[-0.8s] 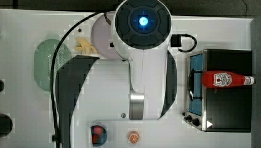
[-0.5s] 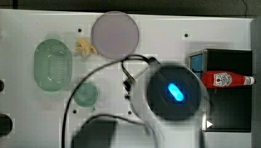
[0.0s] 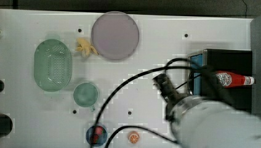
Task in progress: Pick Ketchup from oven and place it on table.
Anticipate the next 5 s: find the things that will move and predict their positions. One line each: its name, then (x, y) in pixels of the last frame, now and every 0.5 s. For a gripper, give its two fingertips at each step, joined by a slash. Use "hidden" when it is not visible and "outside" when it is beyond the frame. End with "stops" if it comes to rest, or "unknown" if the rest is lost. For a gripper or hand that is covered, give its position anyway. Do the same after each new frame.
red ketchup bottle: (226, 79) (226, 79) (226, 79) hidden hidden (231, 79) (232, 78) hidden hidden (130, 60) (134, 64)
gripper: (178, 114)/(161, 85) (210, 99)/(201, 74) (237, 98)/(235, 75) (227, 93)/(226, 72) (227, 93)/(228, 73) (231, 89)/(232, 74) (232, 89)/(230, 74) (218, 71)/(212, 51) (130, 64)/(115, 48) (124, 79)/(113, 68) (138, 90)/(129, 79)

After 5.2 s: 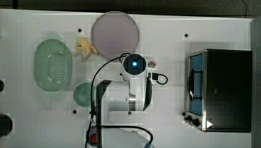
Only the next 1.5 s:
gripper: (138, 88)/(130, 78) (137, 90)/(129, 79) (141, 90)/(130, 75) (143, 73)/(130, 55)

